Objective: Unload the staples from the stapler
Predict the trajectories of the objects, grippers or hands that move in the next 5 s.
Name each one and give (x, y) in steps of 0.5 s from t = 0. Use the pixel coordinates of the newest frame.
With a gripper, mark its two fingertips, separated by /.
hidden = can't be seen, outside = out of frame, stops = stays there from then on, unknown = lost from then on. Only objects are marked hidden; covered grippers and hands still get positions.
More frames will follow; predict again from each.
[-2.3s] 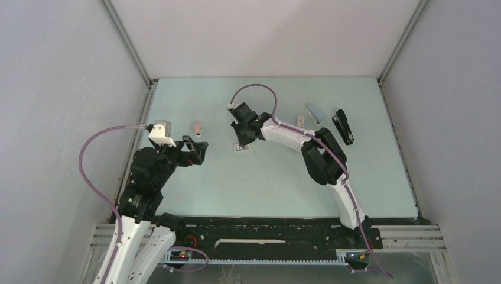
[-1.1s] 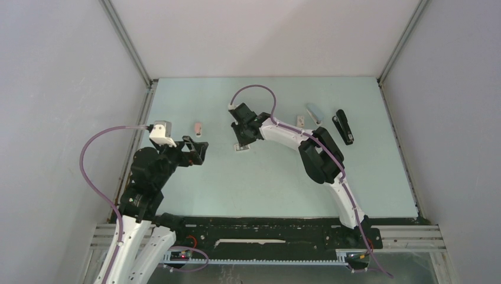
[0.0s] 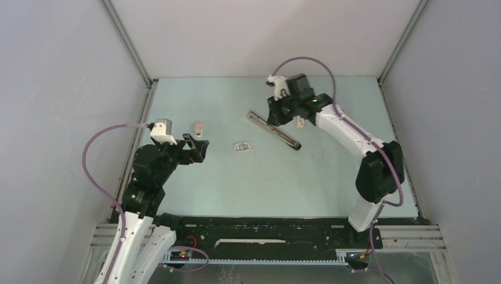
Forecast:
robot's left gripper: (186, 141)/(207, 141) (192, 141)/(212, 141) (213, 156)/(226, 150) (219, 159)/(231, 152) (216, 150)/(230, 145) (211, 145)/(226, 142) (209, 147)/(225, 144) stops
robot's right gripper: (268, 123)/(272, 121) (297, 115)/(300, 113) (295, 121)/(297, 119) (295, 122)/(297, 120) (298, 122)/(300, 119) (310, 105)/(322, 95) (306, 90)/(317, 83) (293, 108)/(306, 103) (294, 116)/(308, 112) (294, 123)/(306, 119) (297, 124)/(304, 121)

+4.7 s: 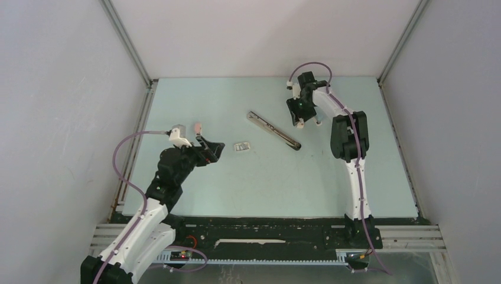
small white staple box sleeve: (301, 122) (301, 122) (301, 122) (301, 122) (301, 122) (300, 120) (292, 140) (283, 172) hidden hidden (284, 173)
robot's left gripper: (207, 147)/(222, 144) (204, 146)/(221, 143) (204, 146)/(220, 142) (204, 146)/(220, 143) (204, 146)/(220, 142) (204, 146)/(220, 143) (207, 147)/(223, 144) (211, 149)/(226, 146) (215, 152)/(230, 149) stops
robot's right gripper: (295, 124)/(305, 121) (298, 124)/(304, 121) (299, 119)/(305, 116) (297, 121)/(306, 117) (299, 125)/(305, 123) (299, 124)/(303, 122) (289, 136)/(292, 133) (285, 179)/(286, 174) (286, 179)/(287, 171) (286, 178)/(287, 166) (287, 172)/(289, 168)

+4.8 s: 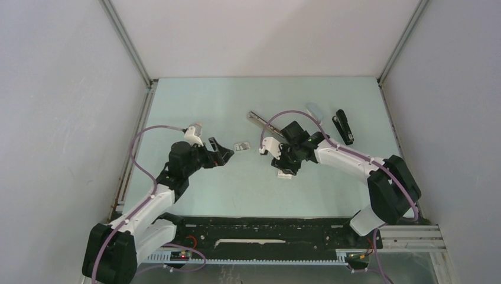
robot's left gripper: (217, 153)/(232, 152) (217, 154)/(232, 152) (217, 154)/(232, 152) (218, 152)/(233, 152) (221, 125)/(239, 132) (221, 127)/(237, 144) (232, 143)/(239, 160) (235, 142)/(239, 160) (233, 141)/(237, 159) stops

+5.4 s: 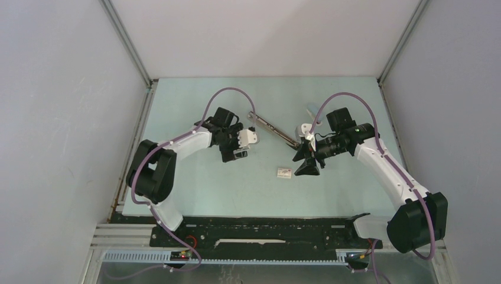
robot's left gripper: (233, 141)/(235, 159) (234, 145)/(236, 162) (235, 142)/(237, 158) (236, 141)/(238, 157) (236, 139)/(239, 154) (238, 141)/(239, 153) (239, 144)/(240, 151) (240, 145)/(241, 151) (240, 153)/(241, 159) (240, 158)/(240, 163) (240, 156)/(241, 169)

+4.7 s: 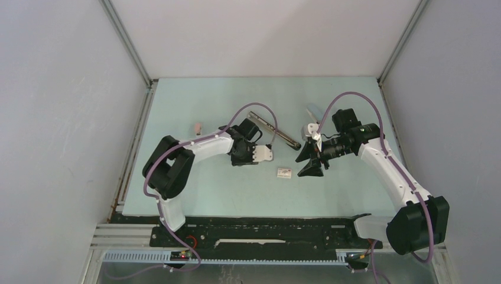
robot's left gripper: (241, 159)/(241, 165) (238, 150)/(240, 166) (232, 137)/(245, 152) (216, 149)/(234, 152) (212, 152)/(229, 152) stops
robot's right gripper: (298, 174)/(296, 161) (298, 174)/(296, 161) (299, 176)/(296, 162) (290, 178)/(287, 163) stops

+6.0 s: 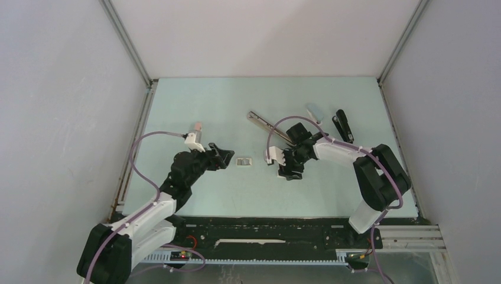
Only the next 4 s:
small white staple box sleeve: (284, 173) hidden hidden hidden hidden hidden hidden hidden (257, 160)
robot's left gripper: (219, 151)/(232, 151) (219, 152)/(232, 152) (220, 155)/(233, 154) (223, 157)/(234, 155) (227, 167)/(236, 163) (226, 169)/(234, 165) (228, 163)/(235, 161) (229, 161)/(234, 159) (231, 161)/(235, 159)
robot's right gripper: (287, 179)/(285, 167) (286, 178)/(285, 167) (285, 178)/(284, 170) (285, 177)/(284, 171) (283, 176)/(282, 169) (278, 172)/(277, 166) (268, 165)/(267, 160) (265, 163)/(264, 157) (262, 162)/(261, 157)

